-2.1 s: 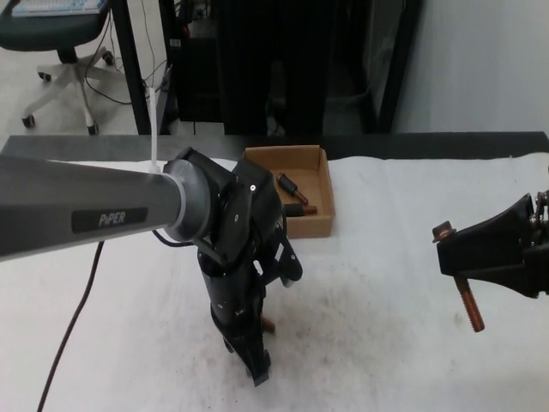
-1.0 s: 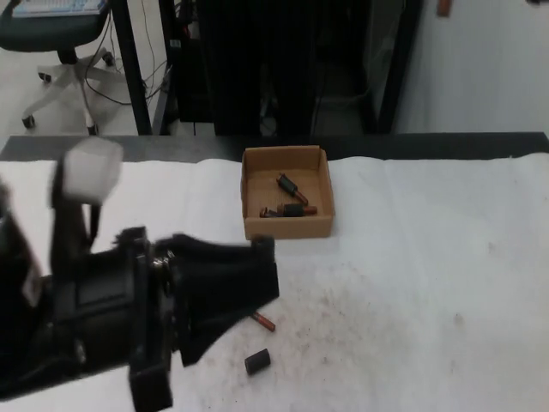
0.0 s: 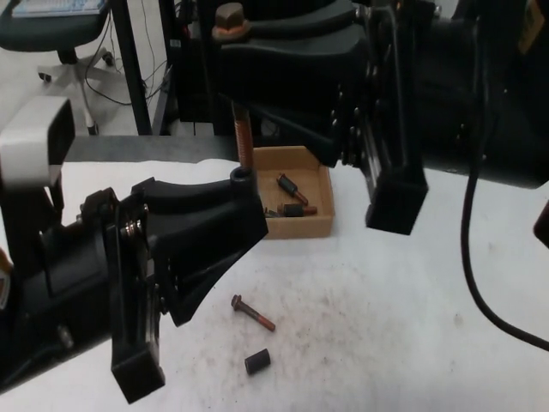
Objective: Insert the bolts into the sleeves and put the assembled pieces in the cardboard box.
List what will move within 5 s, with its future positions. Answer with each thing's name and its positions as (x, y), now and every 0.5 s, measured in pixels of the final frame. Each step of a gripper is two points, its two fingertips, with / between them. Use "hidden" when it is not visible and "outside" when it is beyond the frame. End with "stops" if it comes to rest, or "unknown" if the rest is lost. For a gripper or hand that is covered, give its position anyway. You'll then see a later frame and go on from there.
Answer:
rusty bolt: (238, 91) (236, 101) (235, 149) (241, 188) (240, 212) (253, 195) (273, 172) (275, 175) (274, 202) stops
black sleeve: (245, 186) (245, 187) (244, 183) (243, 186) (238, 192) (254, 182) (277, 163) (279, 167) (277, 197) stops
bolt with black sleeve: (293, 189) (293, 189) (293, 189) hidden hidden (293, 189) (293, 189) (294, 188) (298, 187) (308, 187) (303, 187)
left gripper: (263, 210)/(253, 189) (263, 211)/(253, 190) (262, 206)/(252, 185) (262, 204)/(251, 183) (256, 206)/(245, 186) (266, 193)/(258, 176) (283, 169)/(276, 157) (284, 162)/(281, 150) (282, 171)/(292, 150) outside (166, 331)/(171, 318)
right gripper: (220, 67)/(226, 41) (216, 76)/(222, 51) (216, 128)/(221, 105) (216, 138)/(225, 102) (217, 111)/(227, 71) (252, 74)/(259, 48) (322, 83)/(327, 68) (378, 103)/(382, 89) (381, 106)/(384, 92) (364, 200)/(365, 188) (289, 289)/(286, 276)

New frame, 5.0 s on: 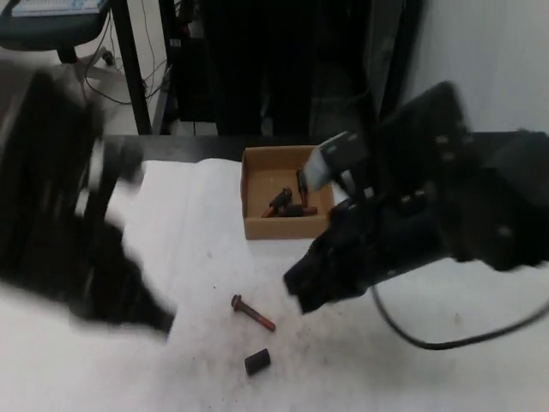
rusty bolt: (253, 312) (254, 311) (255, 310) (257, 308) (258, 306) (260, 303) (260, 303) (262, 303) (263, 302) (265, 299) (319, 216)
left gripper: (166, 331)/(171, 318) (147, 364)/(151, 349) (127, 396)/(132, 381) (119, 409)/(125, 394) (120, 409)/(125, 393) (120, 409)/(125, 392) (120, 406)/(125, 390) (121, 402)/(127, 386) (124, 395)/(129, 376) (124, 395)/(129, 376) (159, 379)/(165, 360)
right gripper: (289, 289)/(286, 276) (273, 307)/(281, 293) (256, 326)/(276, 309) (248, 323)/(271, 306) (245, 306)/(267, 291) (243, 288)/(262, 275) (257, 298)/(271, 285) (259, 306)/(271, 293) (255, 299)/(266, 289) (258, 299)/(267, 289) outside

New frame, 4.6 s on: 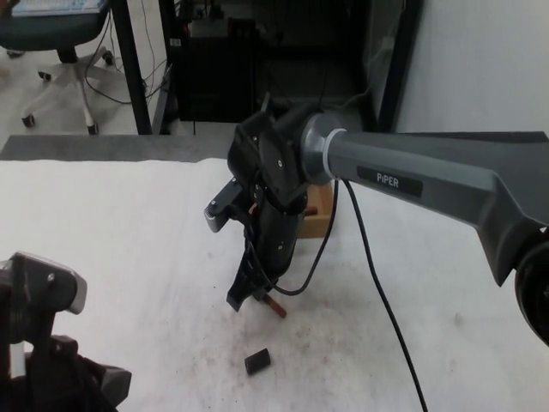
rusty bolt: (265, 299) (333, 195) (401, 91) (471, 34) (531, 137) (524, 144) (518, 150) (518, 150) (518, 150) (518, 150) (519, 63)
black sleeve: (257, 361) (257, 361) (257, 361) (257, 361) (257, 361) (257, 361) (257, 361) hidden hidden hidden (312, 220)
left gripper: (124, 395)/(129, 376) (168, 375)/(174, 356) (212, 356)/(220, 336) (245, 338)/(258, 316) (233, 335)/(264, 304) (233, 351)/(266, 324) (234, 364)/(268, 341) (239, 368)/(271, 346) (240, 367)/(272, 344) (239, 366)/(268, 348) (296, 258)/(306, 244)
right gripper: (258, 299)/(268, 288) outside outside outside (524, 117)/(527, 101) (516, 125)/(520, 108) (510, 130)/(514, 114) (510, 130)/(514, 114) (510, 130)/(514, 114) (510, 130)/(514, 114) (517, 45)/(521, 30)

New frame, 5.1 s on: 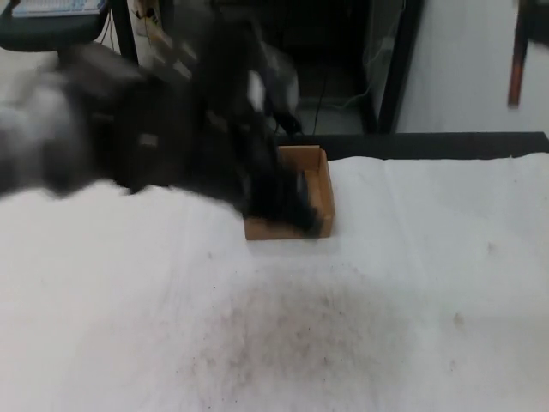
rusty bolt: (520, 41) (395, 10) hidden hidden hidden (269, 5) hidden hidden hidden hidden (238, 10)
black sleeve: (312, 220) (313, 222) (297, 145) (282, 68) (263, 29) (253, 26) (260, 41) (263, 42) (261, 24) (258, 5) hidden
left gripper: (311, 232)/(317, 217) (323, 250)/(319, 227) (311, 171)/(304, 148) (299, 93)/(289, 69) (284, 52)/(271, 29) (275, 49)/(262, 26) (280, 63)/(268, 41) (281, 64)/(270, 42) (279, 42)/(266, 22) (276, 21)/(262, 2) (266, 9)/(252, 0)

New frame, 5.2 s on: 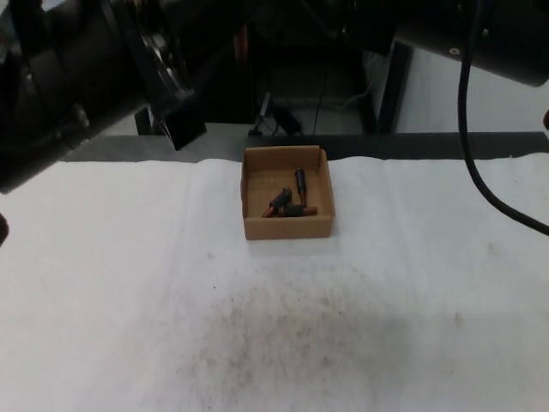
rusty bolt: (277, 203) (277, 203) (277, 203) (277, 203) (277, 203) (274, 202) (270, 200) hidden (250, 199) stops
black sleeve: (280, 199) (280, 199) (280, 199) (280, 199) (280, 199) (277, 197) (272, 194) hidden (250, 194) stops
rusty bolt: (238, 10) (206, 10) (238, 76) (278, 108) (284, 143) (289, 173) (301, 203) (303, 209) stops
black sleeve: hidden hidden (238, 58) (281, 96) (286, 133) (293, 167) (306, 204) (307, 211) stops
left gripper: (260, 4)/(246, 0) (220, 5)/(206, 0) (254, 68)/(244, 52) (285, 104)/(280, 90) (291, 139)/(285, 126) (289, 151)/(288, 133) (276, 170)/(290, 143) (249, 213)/(279, 180) (195, 385)/(184, 334) (97, 360)/(89, 342) outside
right gripper: outside outside outside (401, 47)/(404, 29) (451, 60)/(454, 42) (465, 55)/(468, 38) (458, 115)/(461, 100) (442, 267)/(443, 254) (479, 317)/(479, 302) outside outside

